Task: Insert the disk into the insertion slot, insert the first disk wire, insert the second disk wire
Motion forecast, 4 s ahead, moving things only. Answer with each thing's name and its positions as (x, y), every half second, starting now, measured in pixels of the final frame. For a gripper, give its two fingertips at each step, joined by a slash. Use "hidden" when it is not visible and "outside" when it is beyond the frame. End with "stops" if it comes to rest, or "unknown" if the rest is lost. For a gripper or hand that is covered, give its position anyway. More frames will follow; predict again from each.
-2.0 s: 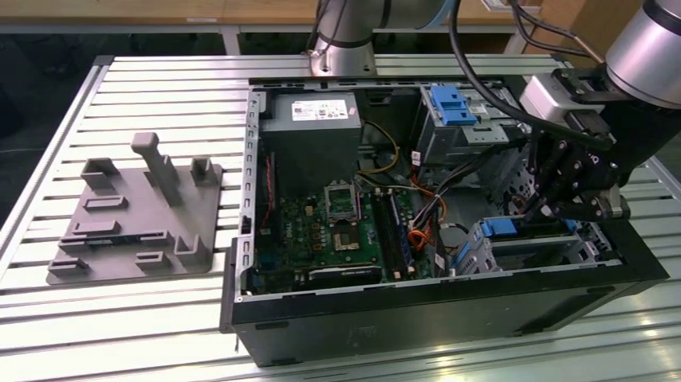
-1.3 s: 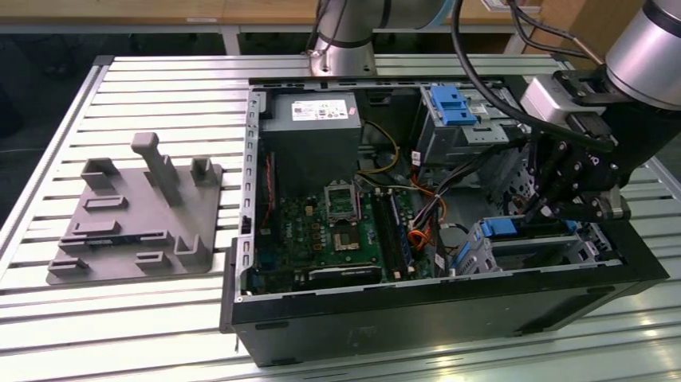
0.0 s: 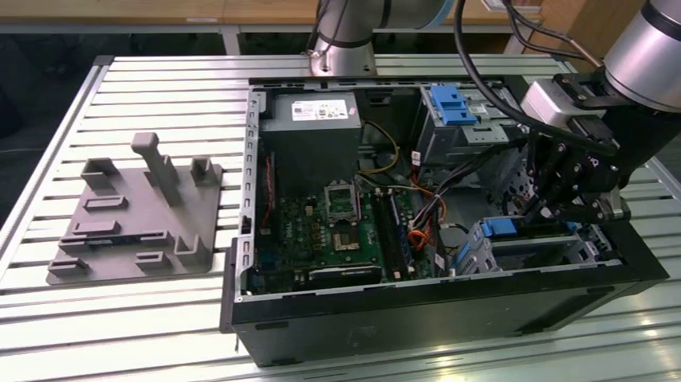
gripper: (529, 217)/(531, 221) (528, 219)/(530, 222) (527, 220)/(530, 224) (529, 209)/(538, 222) (538, 196)/(547, 210) (549, 183)/(556, 193) (562, 175)/(562, 175) stops

